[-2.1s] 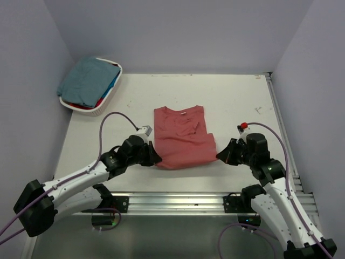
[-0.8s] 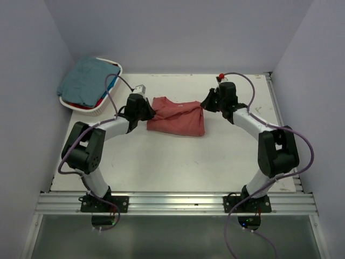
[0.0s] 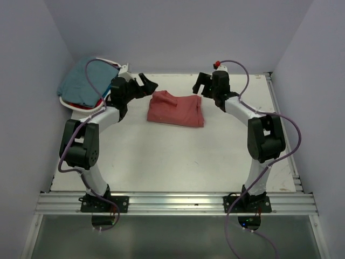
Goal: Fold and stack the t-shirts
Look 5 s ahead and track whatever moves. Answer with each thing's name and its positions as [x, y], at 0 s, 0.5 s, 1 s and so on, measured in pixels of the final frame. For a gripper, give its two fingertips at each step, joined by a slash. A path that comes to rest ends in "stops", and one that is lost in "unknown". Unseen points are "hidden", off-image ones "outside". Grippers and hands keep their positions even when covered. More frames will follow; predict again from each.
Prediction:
red t-shirt: [176, 110] [176, 110] [179, 117] [183, 125] [190, 134] [192, 135] [192, 135] [190, 133] [190, 134] [191, 132] [192, 129]
robot's left gripper: [144, 88]/[157, 85] [162, 106]/[170, 105] [166, 115]/[174, 114] [167, 130]/[174, 129] [169, 154]/[176, 153] [180, 127]/[189, 128] [172, 127]/[180, 127] [172, 120]/[179, 119] [170, 111]/[179, 112] [173, 117]/[181, 116] [170, 114]/[178, 114]
robot's right gripper: [194, 88]/[209, 92] [188, 95]/[188, 95] [190, 112]/[190, 112] [199, 121]/[199, 121] [207, 133]/[207, 133] [207, 129]/[207, 129] [202, 137]/[202, 137] [202, 139]/[202, 139] [201, 131]/[201, 131] [204, 124]/[204, 124] [204, 120]/[204, 120]

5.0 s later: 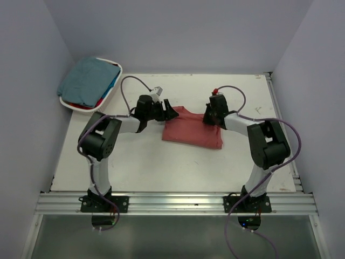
red t-shirt: [192, 129] [192, 129] [192, 128] [191, 128] [191, 127] [191, 125] [205, 119] [228, 105] [251, 91] [258, 88] [255, 89]
robot's left gripper: [170, 114]/[178, 114] [160, 104]/[172, 105] [156, 125]/[168, 125] [177, 119]/[185, 121] [185, 126]/[189, 126] [184, 126]/[188, 127] [161, 105]/[172, 106] [151, 118]/[163, 119] [150, 119]/[161, 120] stops
robot's right gripper: [204, 120]/[204, 120] [207, 116]/[221, 120] [210, 132]/[222, 137] [203, 130]/[212, 135] [201, 130]/[210, 135] [199, 131]/[200, 132] [219, 123]/[220, 124] [254, 122]/[254, 123] [270, 91]/[270, 92] [261, 97]/[261, 98] [261, 94]/[261, 96]

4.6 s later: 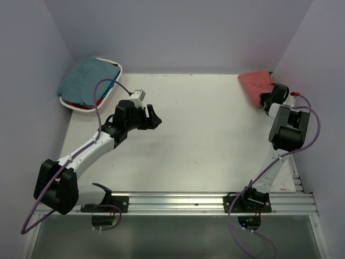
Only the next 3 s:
robot's left gripper: [149, 120]/[161, 121] [150, 121]/[161, 121] [151, 120]/[162, 121] [151, 122]/[162, 122] [151, 122]/[162, 123] [144, 112]/[159, 114] [131, 124]/[148, 123]
robot's right gripper: [262, 95]/[262, 97] [259, 96]/[259, 98] [258, 94]/[260, 109] [253, 97]/[253, 97] [251, 103]/[251, 103] [235, 86]/[248, 92] [202, 126]/[218, 126]

